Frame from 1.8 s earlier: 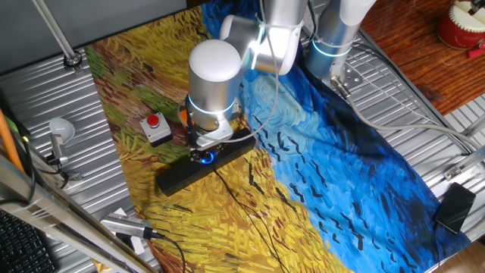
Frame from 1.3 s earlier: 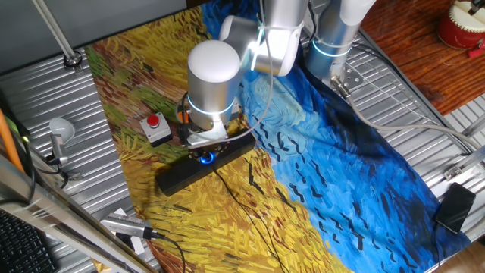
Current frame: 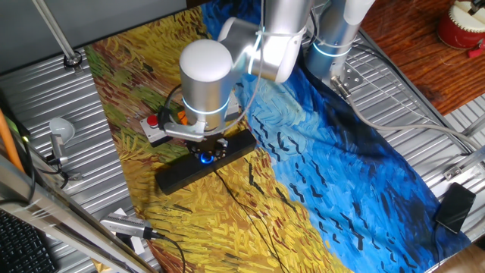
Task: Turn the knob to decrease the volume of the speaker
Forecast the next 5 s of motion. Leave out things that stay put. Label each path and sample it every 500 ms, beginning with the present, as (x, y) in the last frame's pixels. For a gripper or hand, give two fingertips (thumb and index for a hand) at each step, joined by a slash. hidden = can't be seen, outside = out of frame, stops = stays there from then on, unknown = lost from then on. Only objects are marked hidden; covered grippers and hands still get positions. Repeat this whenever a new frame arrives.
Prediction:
small red drum: (463, 25) (463, 25) (463, 25) (463, 25) (463, 25) (463, 25) (463, 25) (458, 20) (453, 16) (448, 13) (446, 12)
human hand: outside outside outside outside outside outside outside (468, 36)/(477, 26) (466, 52)/(469, 42) (463, 80)/(457, 68) outside

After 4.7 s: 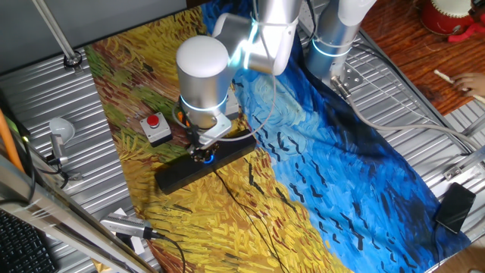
wooden drumstick: (462, 86) (463, 84) (464, 82) (465, 79) (467, 77) (468, 74) (469, 72) stops

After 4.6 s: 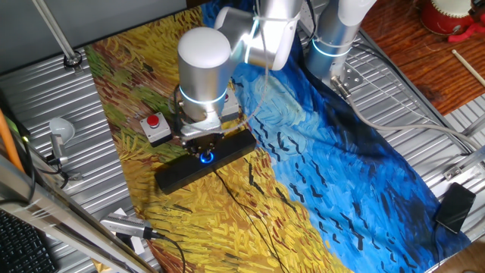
gripper: (206, 153)/(198, 156) (204, 154)/(198, 154) (206, 154)/(199, 152) (206, 153)/(199, 151) (206, 147)/(200, 146) (207, 145)/(201, 144) (204, 144)/(204, 144) (200, 129)/(200, 129) (194, 117)/(194, 117) (194, 117)/(194, 117) (190, 96)/(190, 96)

